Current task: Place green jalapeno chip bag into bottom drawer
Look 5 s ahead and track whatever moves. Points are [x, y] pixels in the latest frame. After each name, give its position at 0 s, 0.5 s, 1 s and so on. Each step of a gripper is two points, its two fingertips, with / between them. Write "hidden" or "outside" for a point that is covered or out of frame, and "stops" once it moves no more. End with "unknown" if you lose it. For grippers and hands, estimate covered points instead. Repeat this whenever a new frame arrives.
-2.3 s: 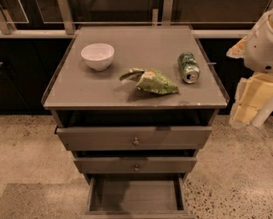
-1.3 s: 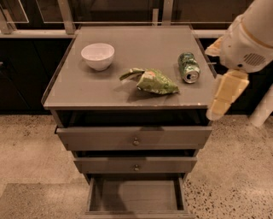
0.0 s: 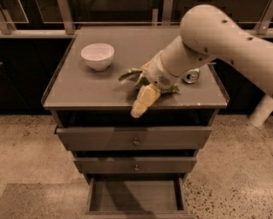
green jalapeno chip bag: [151, 82] [148, 84] [144, 87] [143, 87] [142, 87] [144, 89] [163, 107] [190, 125] [200, 139] [195, 154] [185, 185]
robot gripper: [134, 116]/[141, 68] [132, 113]/[138, 74] [129, 110]/[135, 80] [129, 104]/[133, 83] [129, 97]/[132, 87] [132, 100]/[135, 89] [151, 111]/[154, 102] [176, 123]/[180, 115] [188, 136]/[191, 127] [185, 148]/[188, 142] [175, 179]/[179, 174]

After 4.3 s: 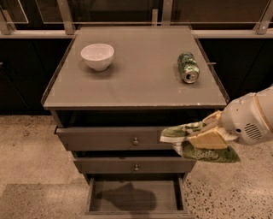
green jalapeno chip bag: [199, 144] [188, 175] [181, 194] [177, 203] [177, 203] [177, 204] [174, 203] [171, 201] [165, 196] [166, 197] [167, 198]
robot gripper: [188, 138]/[191, 131] [178, 169]/[182, 163] [172, 188]/[175, 184] [169, 197]/[172, 193] [171, 198]/[174, 194] [172, 199]/[175, 195] [169, 197]/[171, 194] [165, 195]/[168, 192] [160, 189]/[163, 187] [161, 190]/[163, 188] [162, 192]/[165, 189]

